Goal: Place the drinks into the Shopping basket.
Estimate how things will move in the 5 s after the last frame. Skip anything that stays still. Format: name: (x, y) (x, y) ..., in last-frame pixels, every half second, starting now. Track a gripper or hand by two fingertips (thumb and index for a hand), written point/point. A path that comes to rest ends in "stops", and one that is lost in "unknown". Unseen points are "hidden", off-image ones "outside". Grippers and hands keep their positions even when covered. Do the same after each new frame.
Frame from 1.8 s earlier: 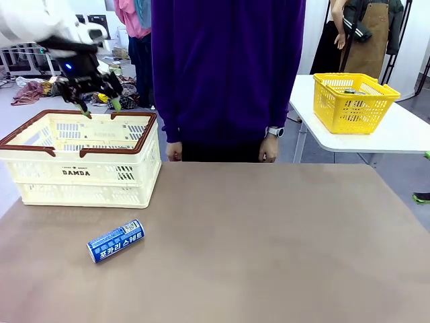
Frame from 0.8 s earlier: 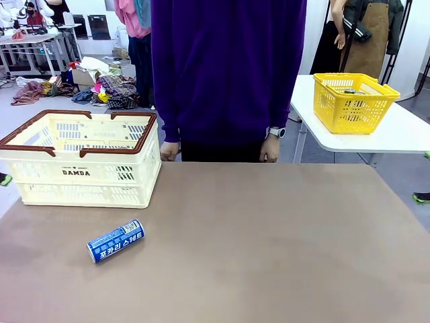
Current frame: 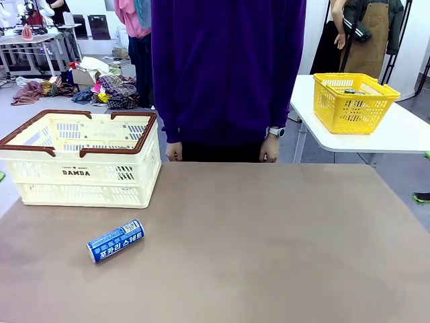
robot's left gripper: outside/(4, 178) outside/(4, 179) (4, 157)/(14, 180) (111, 182)/(81, 192) (134, 188)/(99, 191) (130, 196)/(97, 196) (93, 228)/(82, 211) (100, 222)/(89, 205) (124, 223)/(112, 204) (127, 240)/(114, 221) (129, 253)/(116, 235)

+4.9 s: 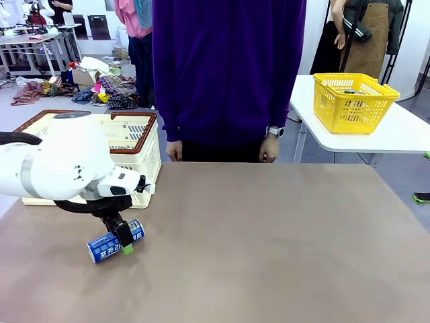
blue Pocari Sweat can: (116, 241) (118, 244) (118, 239) (86, 207) (57, 178) (59, 164) (39, 107) (50, 112) (60, 120) (71, 131) (80, 143)
robot's left gripper: (128, 252)/(115, 234) (128, 260)/(118, 244) (129, 263)/(119, 247) (110, 221)/(97, 207) (85, 202)/(70, 192) (93, 190)/(73, 182) (69, 106)/(40, 111) (84, 123)/(58, 124) (84, 124)/(58, 126) (96, 136)/(73, 137) (99, 151)/(76, 151)

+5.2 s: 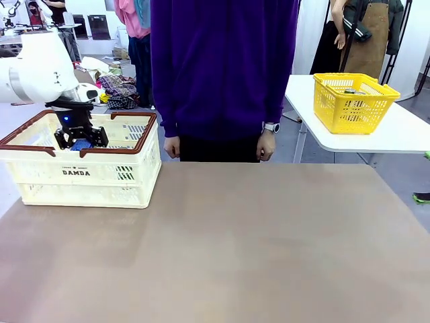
blue Pocari Sweat can: (82, 149) (85, 157) (86, 157) (98, 170) (110, 182) (112, 185) stops
green soda can: (347, 105) (347, 105) (347, 105) (347, 105) (347, 105) (347, 105) (347, 105) (345, 96) (352, 62) (312, 84) (189, 214)
hand on the left: (177, 155)/(173, 157) (178, 155)/(173, 157) (180, 157)/(175, 159) (202, 159)/(197, 162) (224, 161)/(219, 164) (227, 161)/(222, 165) (222, 161)/(216, 165) (212, 161)/(206, 164) (201, 161)/(195, 164) (185, 156)/(180, 159) (163, 143)/(161, 145)
hand on the right: (258, 157)/(263, 160) (259, 158)/(263, 160) (260, 158)/(265, 159) (275, 128)/(281, 130) (291, 97)/(296, 100) (332, 84)/(340, 84) (343, 90)/(354, 88) (344, 90)/(352, 85) (351, 54)/(361, 54) (309, 72)/(321, 83) (185, 205)/(190, 227)
robot's left gripper: (101, 156)/(78, 157) (104, 165)/(81, 165) (104, 164)/(82, 163) (106, 152)/(78, 152) (100, 127)/(73, 131) (71, 98)/(60, 117) outside/(8, 133) outside/(14, 133) stops

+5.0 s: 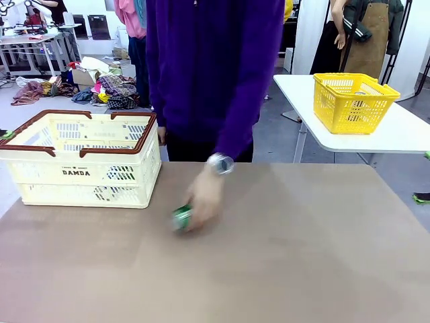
green soda can: (189, 214) (169, 232) (148, 250) stops
blue Pocari Sweat can: (357, 108) (357, 108) (357, 108) (357, 108) (357, 108) (357, 108) (358, 101) (351, 96) (300, 192) (290, 237) (301, 243)
hand on the left: (163, 143)/(161, 145) (166, 136)/(163, 138) (168, 130)/(165, 132) (180, 143)/(176, 146) (192, 157)/(188, 159) (194, 158)/(189, 160) (192, 159)/(186, 161) (179, 158)/(174, 159) (169, 148)/(166, 150) (166, 146)/(163, 148) (173, 155)/(168, 157)
hand on the right: (185, 205)/(190, 227) (169, 232)/(176, 246) (153, 259)/(162, 264) (216, 205)/(222, 209) (279, 150)/(283, 153) (310, 113)/(317, 113) (355, 89)/(368, 87) (341, 89)/(362, 84) (288, 179)/(312, 185) (266, 189)/(284, 197) (269, 154)/(276, 157)
robot's left gripper: outside/(13, 134) outside/(13, 134) outside/(13, 134) (1, 99)/(17, 134) (96, 157)/(91, 166) (119, 184)/(113, 182) (120, 197)/(118, 190) (134, 228)/(132, 217) (145, 243)/(139, 221) (31, 218)/(62, 186) outside/(26, 192)

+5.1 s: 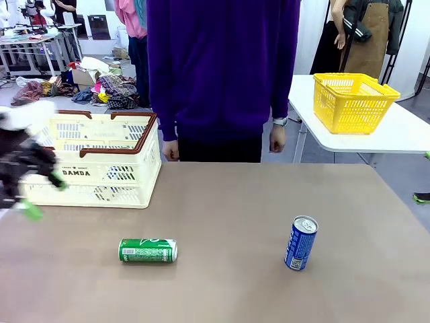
green soda can: (148, 250) (148, 250) (148, 250) (148, 250) (148, 250) (147, 252) (145, 246) (133, 212) (95, 174) (65, 137) (62, 100)
hand on the left: (177, 159)/(171, 161) (188, 151)/(183, 153) (187, 150)/(183, 153) (178, 149)/(173, 152) (177, 146)/(173, 148) (177, 146)/(173, 149) (177, 148)/(173, 151) outside outside outside outside
hand on the right: (271, 149)/(276, 151) (272, 161)/(278, 163) (268, 161)/(274, 163) (268, 154)/(271, 157) (262, 154)/(266, 156) (261, 148)/(266, 150) (262, 155)/(266, 157) outside outside outside outside
robot's left gripper: (23, 219)/(53, 190) (131, 239)/(146, 211) (142, 243)/(154, 217) (145, 258)/(156, 233) (140, 272)/(152, 248) (142, 272)/(152, 253) (143, 273)/(152, 253) (131, 228)/(137, 210) (80, 171)/(81, 159) (75, 151)/(70, 144) (81, 94)/(63, 99)

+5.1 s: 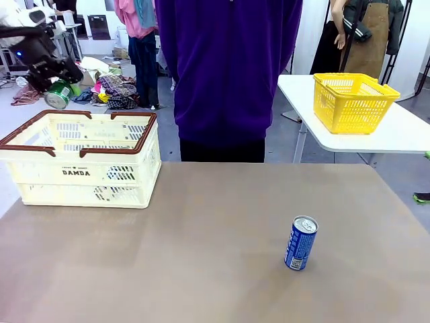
green soda can: (61, 92) (65, 104) (70, 121) (75, 138) (78, 156) (80, 161) (83, 175) (86, 188) stops
robot's left gripper: (84, 96)/(65, 101) (89, 108)/(68, 113) (90, 110)/(69, 114) (93, 139)/(72, 143) (96, 159)/(74, 162) (98, 166)/(77, 167) (99, 163)/(77, 165) (101, 159)/(74, 162) (99, 140)/(77, 147) (44, 107)/(53, 130) outside/(21, 129)

